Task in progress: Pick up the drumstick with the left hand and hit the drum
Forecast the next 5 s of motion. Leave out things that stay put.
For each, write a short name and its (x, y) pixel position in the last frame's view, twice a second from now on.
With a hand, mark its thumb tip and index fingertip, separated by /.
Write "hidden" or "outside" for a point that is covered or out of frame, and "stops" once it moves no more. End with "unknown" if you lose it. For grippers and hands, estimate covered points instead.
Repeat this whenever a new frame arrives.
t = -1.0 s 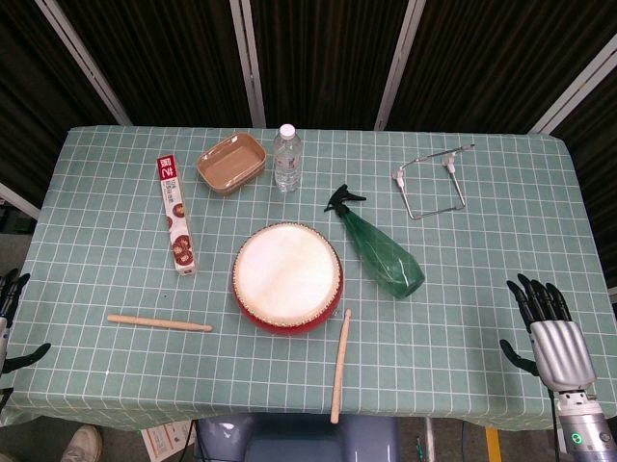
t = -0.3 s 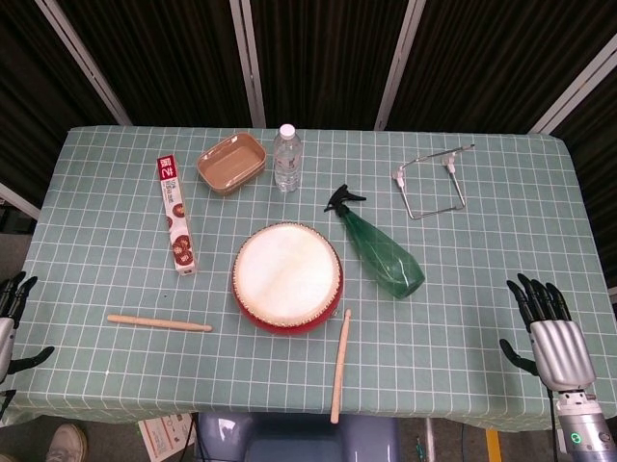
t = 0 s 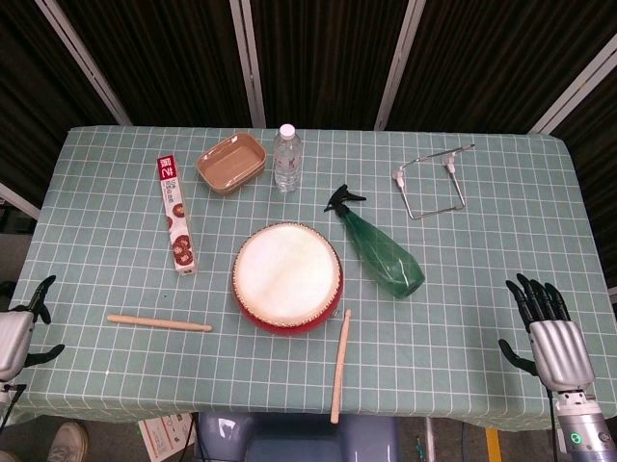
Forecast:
wooden drumstick: (159, 322) (159, 322) (159, 322) (159, 327) (158, 327) (158, 318) (157, 312) (157, 317) (156, 321) (169, 320) (172, 309)
left robot hand: (64, 346)/(54, 276) (104, 324)/(105, 306) (136, 327)/(139, 313) (140, 330)/(142, 318) (138, 331)/(140, 318) (136, 331)/(139, 312) (135, 330)/(139, 307) (130, 329)/(133, 313) (129, 327)/(132, 315) (136, 323)/(138, 311) (131, 313)/(132, 301)

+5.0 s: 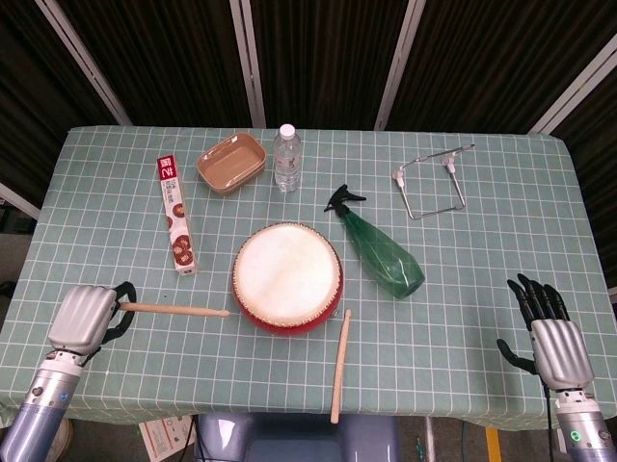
wooden drumstick: (172, 309) (179, 279) (241, 248) (225, 274) (264, 257) (254, 263) (232, 274) (195, 286) (146, 310) (159, 324) (162, 341)
left robot hand: (131, 313)/(132, 301) (136, 281)/(137, 269) (200, 250)/(202, 238) (201, 275)/(203, 264) (224, 253)/(226, 240) (217, 261)/(219, 249) (197, 273)/(199, 261) (162, 285)/(163, 272) (123, 313)/(125, 300) (127, 321)/(131, 295) (127, 322)/(132, 275)

